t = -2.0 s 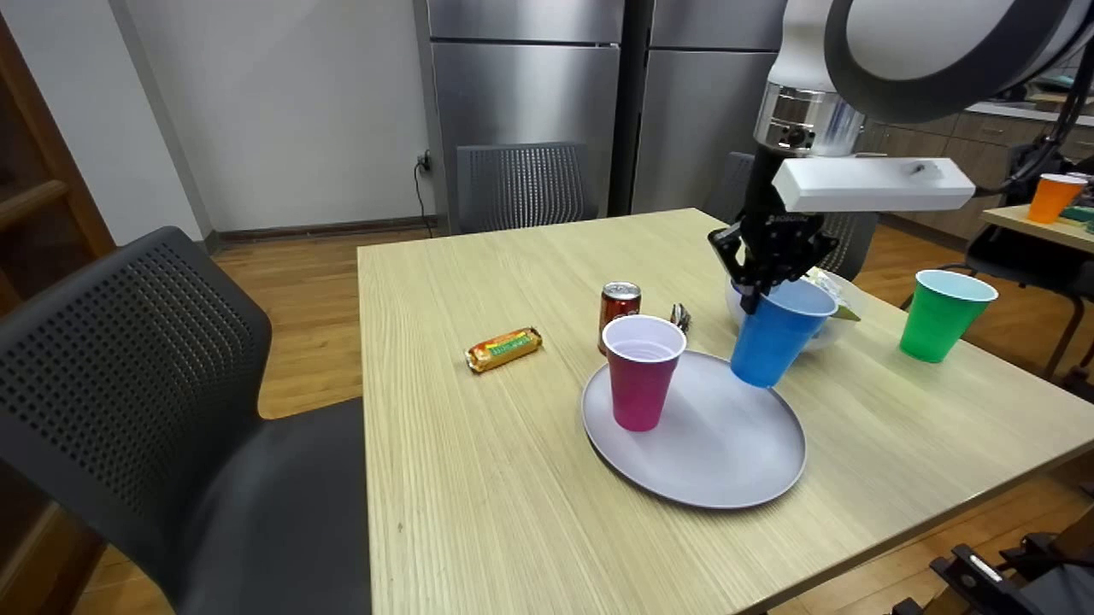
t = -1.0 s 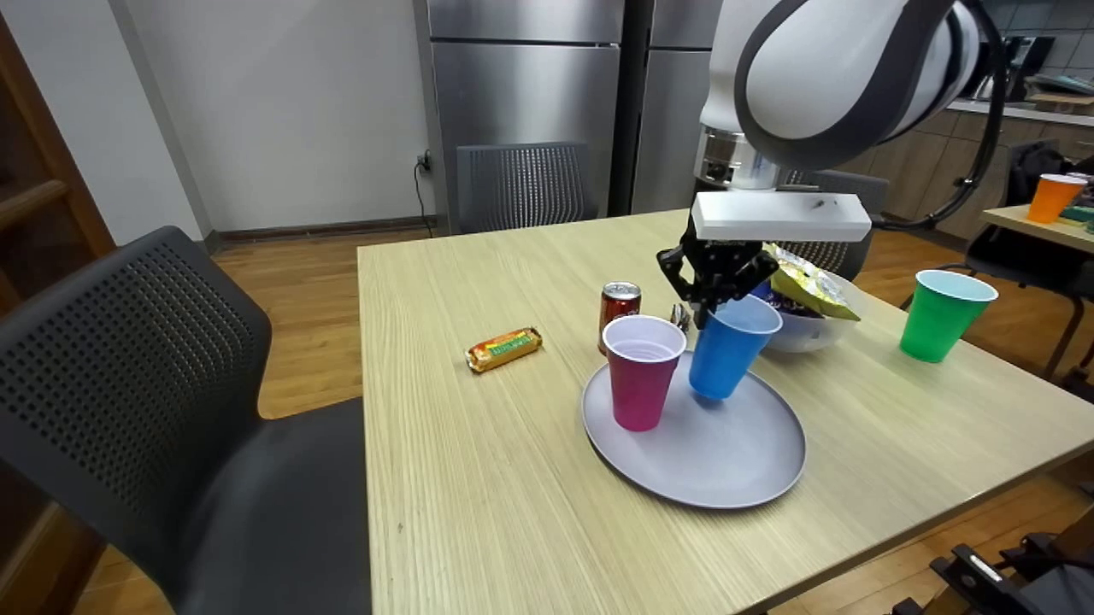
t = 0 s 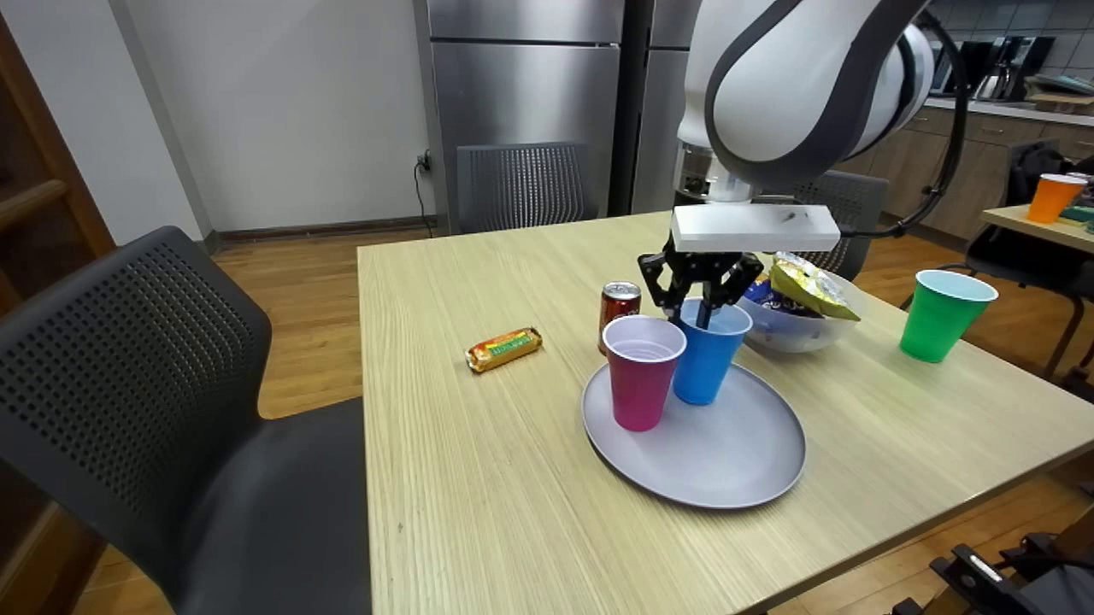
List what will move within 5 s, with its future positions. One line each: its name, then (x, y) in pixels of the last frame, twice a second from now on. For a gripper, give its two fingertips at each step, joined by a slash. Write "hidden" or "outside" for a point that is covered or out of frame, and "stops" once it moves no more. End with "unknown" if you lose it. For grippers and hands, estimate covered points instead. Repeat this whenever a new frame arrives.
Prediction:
gripper: (697, 329)/(673, 331) (715, 313)/(652, 317) (735, 291)/(665, 292) (785, 268)/(715, 264) (863, 244)/(791, 237) (941, 231)/(867, 220) (1036, 242)/(953, 227) (1072, 267)/(984, 248) (1059, 297)/(975, 277) (1040, 323)/(968, 307) (1011, 317)/(986, 311)

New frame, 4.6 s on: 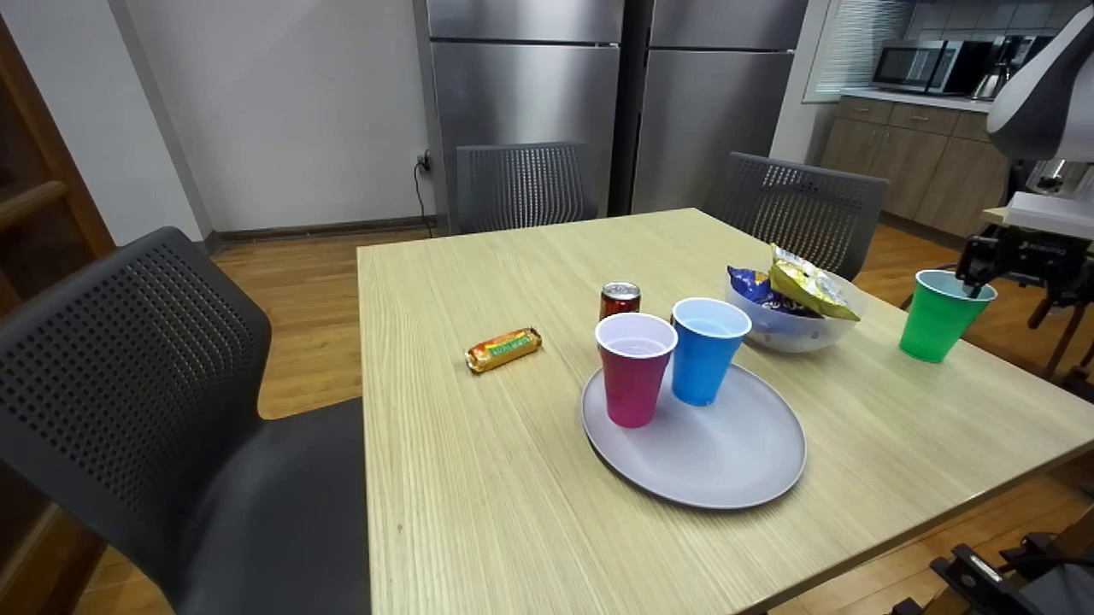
green plastic cup: (944, 314) (956, 316) (968, 317) (974, 326) (967, 350) (942, 367) (894, 377) (847, 387) (809, 401) (787, 407) (772, 406)
gripper: (1031, 325)/(969, 310) (1007, 314)/(992, 310) (1008, 304)/(1004, 303) (1030, 319)/(1026, 318) (1031, 342)/(1026, 340) (995, 357)/(990, 356) (937, 352)/(933, 352) (886, 367)/(882, 366) (847, 379)/(843, 379) (824, 386)/(820, 386) (810, 385)/(806, 385)

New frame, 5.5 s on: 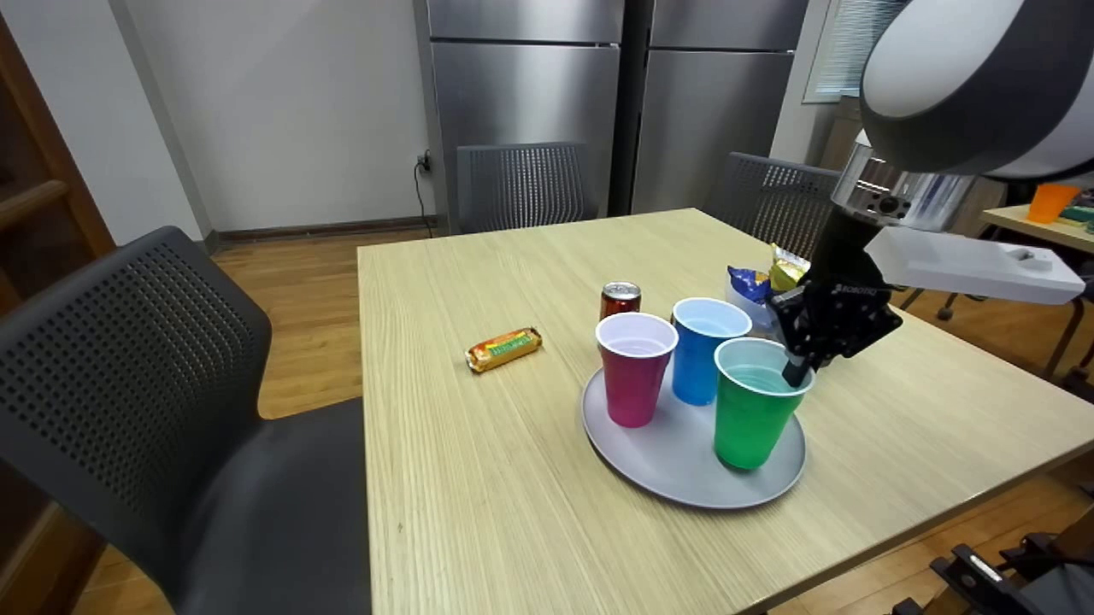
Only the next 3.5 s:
green plastic cup: (759, 403) (744, 404) (736, 406) stops
gripper: (796, 382)/(792, 382) (780, 385)/(776, 385) (770, 388)/(766, 387) (774, 390)/(762, 389) (796, 381)/(741, 374) (828, 337)/(752, 318) (854, 284)/(782, 261) (891, 247)/(822, 223)

